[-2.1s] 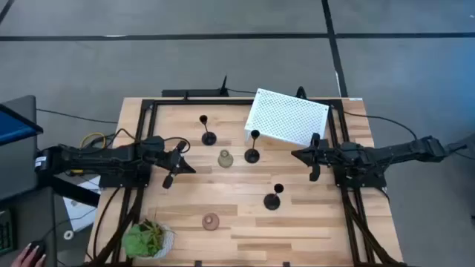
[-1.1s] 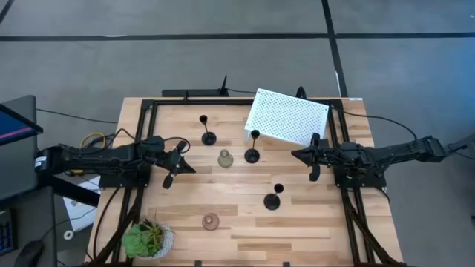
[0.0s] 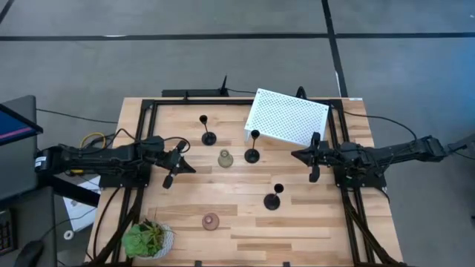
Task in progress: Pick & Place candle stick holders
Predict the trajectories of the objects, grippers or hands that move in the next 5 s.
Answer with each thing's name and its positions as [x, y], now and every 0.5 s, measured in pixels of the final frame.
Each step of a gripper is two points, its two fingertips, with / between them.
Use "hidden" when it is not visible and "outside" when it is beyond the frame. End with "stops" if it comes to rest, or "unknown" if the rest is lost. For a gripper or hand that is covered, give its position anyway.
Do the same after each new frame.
right gripper: [291, 152]/[291, 154] [291, 153]/[291, 154] [291, 153]/[291, 154] [291, 153]/[291, 154] [291, 154]/[291, 155] [291, 154]/[291, 156] [291, 154]/[291, 155] [289, 152]/[289, 154] [279, 148]/[279, 150] [268, 141]/[267, 145] [261, 135]/[258, 145]

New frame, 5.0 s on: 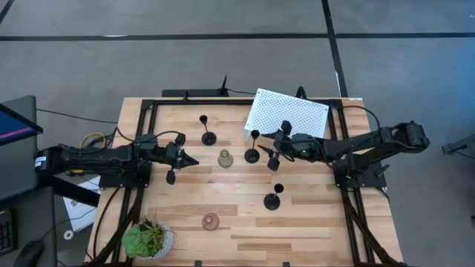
tall black candlestick holder: [253, 148] [253, 148] [253, 148] [253, 148] [255, 143] [258, 122] [265, 93] [270, 85] [268, 85] [269, 85] [269, 88]
right gripper: [261, 135]/[258, 145] [259, 135]/[256, 145] [256, 137]/[254, 145] [253, 137]/[252, 140] [252, 134]/[252, 135] [257, 111]/[257, 113] [266, 81]/[266, 83] [271, 70]/[270, 72] [269, 69]/[268, 72] [269, 71]/[268, 73] [273, 67]/[268, 75]

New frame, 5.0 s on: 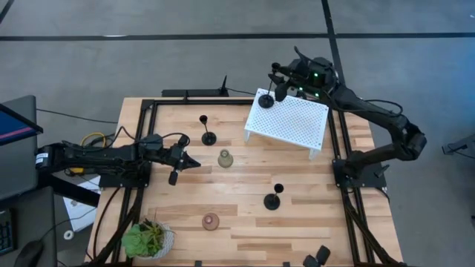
green glass candle holder: [226, 159] [226, 159] [226, 159] [226, 159] [226, 159] [226, 159] [226, 159] [229, 161] [236, 166] stops
left gripper: [201, 165]/[201, 166] [201, 165]/[201, 166] [201, 165]/[201, 166] [203, 165]/[203, 167] [208, 163]/[208, 166] [214, 158]/[214, 164] [219, 152]/[220, 156] [224, 152]/[224, 154] [234, 156]/[234, 158] [231, 162]/[231, 164] [229, 167]/[229, 168]
right gripper: [273, 67]/[268, 75] [291, 69]/[285, 78] [300, 92]/[297, 100] [288, 129]/[288, 131] [279, 144]/[279, 145] [275, 152]/[275, 154] [270, 156]/[270, 158] stops

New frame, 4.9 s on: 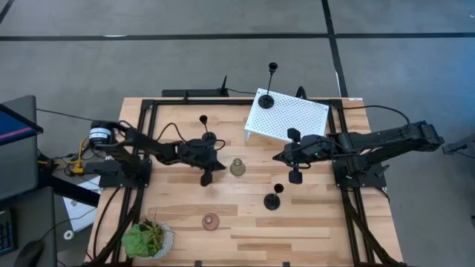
green glass candle holder: [237, 167] [248, 167] [256, 165] [258, 164] stops
left gripper: [226, 167]/[226, 168] [240, 167]/[240, 168] [251, 167]/[251, 169] [255, 167]/[255, 169] [256, 164]/[256, 166] [254, 162]/[254, 164] [242, 165]/[242, 166] [234, 164]/[234, 165] stops
right gripper: [272, 157]/[272, 159] [272, 157]/[272, 159] [272, 158]/[272, 159] [273, 158]/[273, 159] [274, 158]/[274, 159] [273, 156]/[273, 158] [267, 154]/[267, 157] [261, 154]/[262, 161] stops

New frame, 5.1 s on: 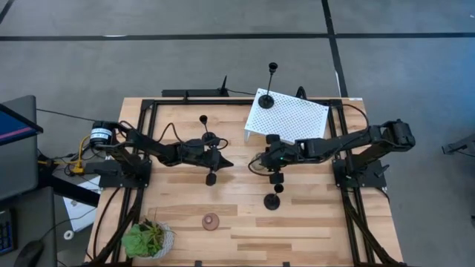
green glass candle holder: [259, 162] [258, 161] [265, 158] [270, 155] [275, 131] [280, 111] [283, 103] [284, 102] [284, 103] [284, 104] [282, 107]
right gripper: [259, 153]/[260, 164] [256, 154]/[257, 160] [262, 151]/[263, 158] [267, 148]/[268, 154] [275, 124]/[274, 130] [283, 103]/[280, 109] [287, 96]/[283, 101] [288, 95]/[284, 101] [288, 95]/[284, 101] stops

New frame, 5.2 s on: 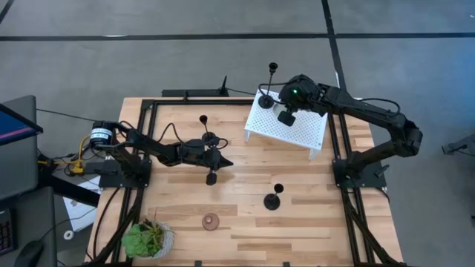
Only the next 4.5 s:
left gripper: [234, 163]/[234, 165] [234, 163]/[234, 165] [234, 163]/[234, 165] [234, 163]/[234, 164] [234, 163]/[234, 164] [232, 161]/[232, 162] [198, 131]/[210, 141] [192, 120]/[203, 135] [195, 118]/[205, 132] [200, 117]/[210, 131]
right gripper: [286, 99]/[282, 105] [283, 103]/[279, 110] [285, 102]/[278, 113] [290, 107]/[283, 120] [295, 112]/[288, 126] [299, 120]/[293, 136] [295, 134]/[292, 146] [293, 138]/[291, 146] stops

